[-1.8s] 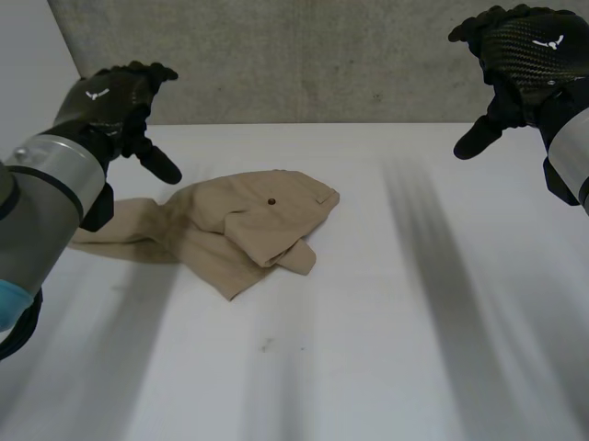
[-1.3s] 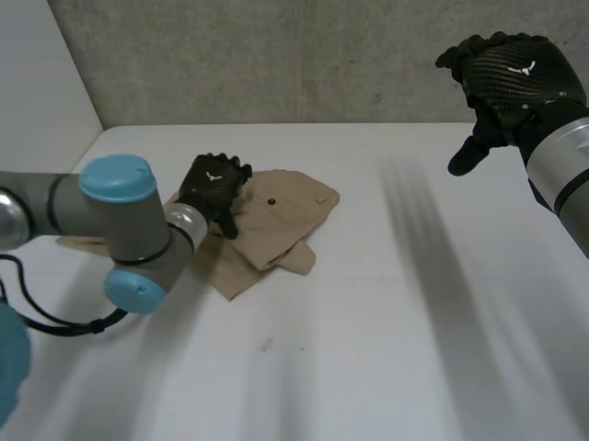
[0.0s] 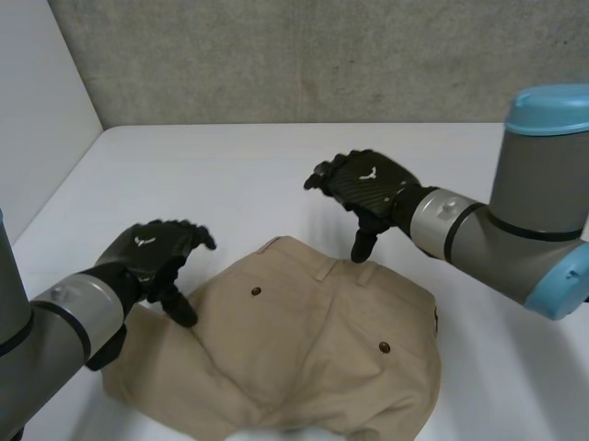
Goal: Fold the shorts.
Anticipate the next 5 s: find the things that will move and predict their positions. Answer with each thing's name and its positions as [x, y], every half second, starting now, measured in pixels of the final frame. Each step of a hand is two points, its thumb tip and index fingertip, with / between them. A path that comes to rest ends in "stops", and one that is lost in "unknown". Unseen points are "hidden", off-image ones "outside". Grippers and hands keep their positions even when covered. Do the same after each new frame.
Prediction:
khaki shorts: [283, 351] [281, 351] [308, 167] [327, 263] [336, 292] [336, 292] [330, 292] [331, 201] [321, 150] [312, 171] [312, 195]
left black robot hand: [191, 322]/[214, 247] [158, 366]/[168, 315] [147, 99]/[152, 69] [227, 300]/[245, 262] [197, 340]/[227, 250] [190, 328]/[190, 250] [201, 331]/[199, 285] [163, 180]/[162, 144] outside outside outside
right black robot hand: [357, 259]/[306, 186] [366, 295]/[323, 262] [401, 79]/[383, 44] [427, 331]/[388, 294] [444, 253]/[398, 174] [360, 266]/[329, 218] [363, 258]/[338, 226] [423, 121]/[410, 97] outside outside outside

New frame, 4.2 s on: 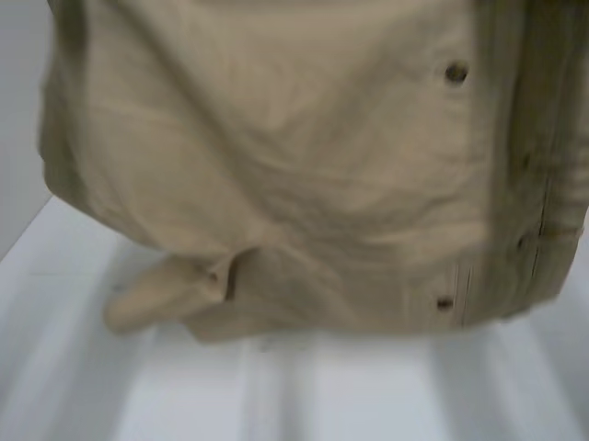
khaki shorts: [313, 156] [312, 180] [311, 204] [313, 220] [317, 223] [318, 219] [316, 223] [314, 230] [314, 272] [314, 314] [307, 318]
left black robot hand: outside outside outside [217, 295]/[227, 266] [209, 285]/[220, 258] [204, 267]/[212, 242] [202, 281]/[209, 255] [201, 303]/[208, 275] [182, 370]/[199, 334] [176, 368]/[204, 311] [192, 275]/[217, 211]
right black robot hand: outside outside outside [416, 286]/[398, 251] [427, 293]/[414, 251] [428, 294]/[416, 258] [434, 289]/[420, 257] [442, 283]/[426, 252] [468, 326]/[436, 292] [491, 370]/[442, 329] [486, 368]/[436, 324]

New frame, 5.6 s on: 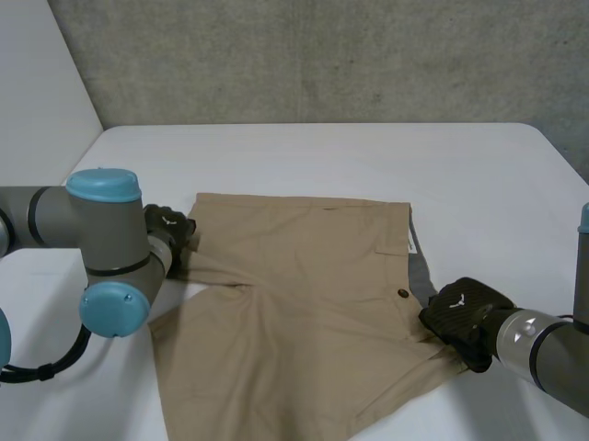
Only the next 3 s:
khaki shorts: [294, 315] [290, 303] [285, 289] stops
left black robot hand: [181, 268]/[191, 241] [198, 344]/[214, 283] [233, 424]/[238, 347] [240, 382]/[245, 320] [236, 398]/[241, 336] [232, 414]/[237, 353] [227, 430]/[234, 369]
right black robot hand: [477, 367]/[429, 324] [448, 319]/[413, 284] [414, 259]/[397, 234] [412, 265]/[395, 239] stops

